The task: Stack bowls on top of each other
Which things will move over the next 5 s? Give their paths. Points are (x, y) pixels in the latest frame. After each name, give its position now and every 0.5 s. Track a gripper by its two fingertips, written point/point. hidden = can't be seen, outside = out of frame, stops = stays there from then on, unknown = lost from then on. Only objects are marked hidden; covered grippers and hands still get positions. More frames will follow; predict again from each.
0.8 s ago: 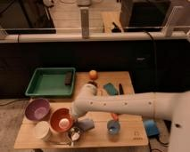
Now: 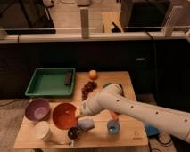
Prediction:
red bowl: (65, 116) (62, 114) (59, 112) (56, 111) (53, 109) (50, 107) (47, 106) (44, 104) (41, 102) (40, 102) (40, 103)
robot's right gripper: (76, 115)/(75, 115) (72, 107)/(71, 107) (66, 95)/(65, 95) (58, 94)/(56, 94) (55, 95)/(54, 95) (53, 97)/(52, 97) (52, 98)/(51, 98) (51, 99)/(50, 99) (51, 100)/(50, 100) (50, 101)/(49, 101) (51, 101)/(47, 101)

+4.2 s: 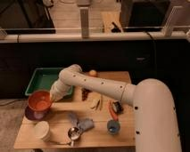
red bowl: (40, 101) (40, 102) (40, 103) (39, 104) (39, 104) (39, 105) (39, 106) (39, 106) (38, 107) (39, 110) (37, 111)
robot's right gripper: (51, 100)/(49, 100) (51, 101)/(48, 101) (51, 101)/(47, 101) (51, 102)/(46, 102) (52, 102)/(45, 102) (52, 103)/(45, 103) (52, 104)/(45, 104) (52, 104)/(44, 104) (54, 105)/(42, 105) (56, 103)/(36, 103) (56, 103)/(37, 101)

